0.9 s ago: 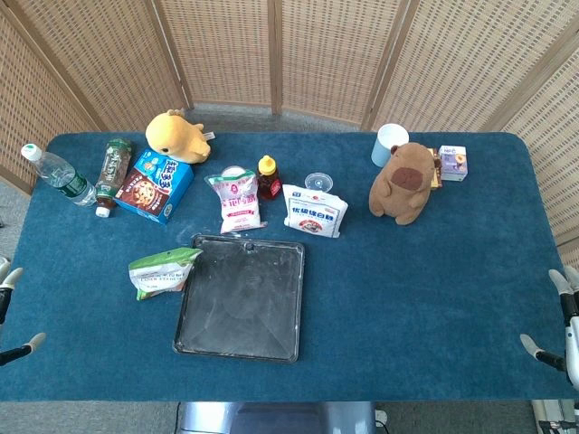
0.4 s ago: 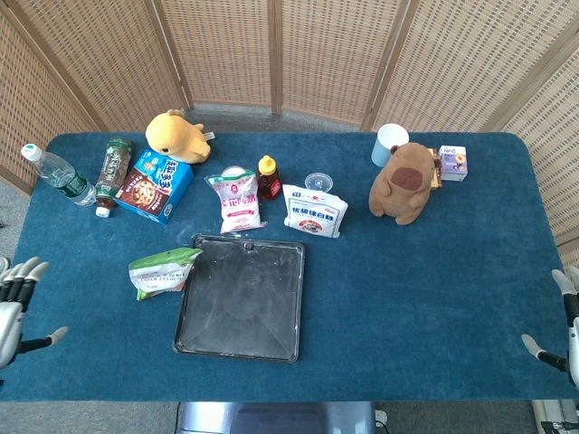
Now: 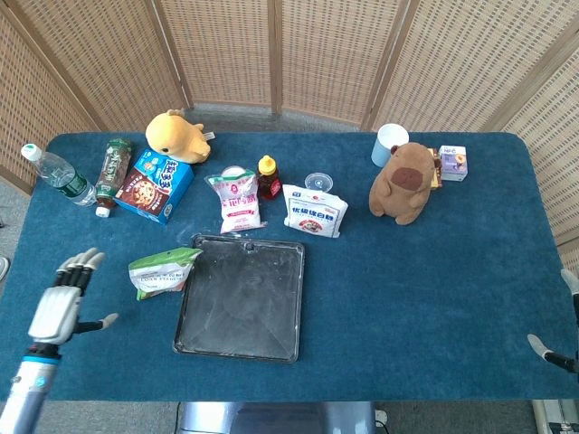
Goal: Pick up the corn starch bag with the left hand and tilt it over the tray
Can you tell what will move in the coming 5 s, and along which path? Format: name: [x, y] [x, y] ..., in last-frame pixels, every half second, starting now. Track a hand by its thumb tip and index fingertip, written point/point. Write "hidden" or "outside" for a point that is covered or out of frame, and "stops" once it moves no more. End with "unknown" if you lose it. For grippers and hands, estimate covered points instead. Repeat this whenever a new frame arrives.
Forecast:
green and white corn starch bag: [163, 272] [163, 271] [166, 267] [168, 264] [173, 268] [176, 284] [184, 286] [186, 282] [182, 273] [162, 260] [149, 251]
left robot hand: [117, 316]/[102, 254] [147, 307]/[132, 249] [163, 295]/[148, 251] [157, 285]/[150, 264] [154, 282]/[151, 267] [149, 275]/[154, 264] [163, 270]/[175, 267] [169, 265]/[185, 266] [161, 258]/[173, 255] [137, 257]/[141, 248] [128, 265]/[124, 249]
right robot hand: [529, 335]/[563, 270] [531, 336]/[566, 271] [531, 337]/[566, 272] [527, 338]/[561, 273] [526, 339]/[559, 273] [527, 339]/[561, 273] [528, 340]/[562, 274] [528, 340]/[561, 274] [526, 341]/[559, 275] [523, 341]/[554, 276] [521, 342]/[550, 277]

